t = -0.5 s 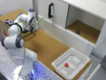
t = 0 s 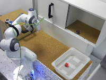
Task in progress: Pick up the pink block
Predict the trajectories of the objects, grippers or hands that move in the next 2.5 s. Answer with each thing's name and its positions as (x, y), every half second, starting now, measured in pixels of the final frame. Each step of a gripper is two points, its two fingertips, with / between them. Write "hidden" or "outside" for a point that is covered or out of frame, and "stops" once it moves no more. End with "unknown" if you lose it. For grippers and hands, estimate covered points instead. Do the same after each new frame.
gripper: (38, 30)/(35, 27) (46, 34)/(43, 30) (54, 42)/(50, 38) (60, 49)/(57, 45) (69, 56)/(64, 52) (73, 59)/(67, 56)

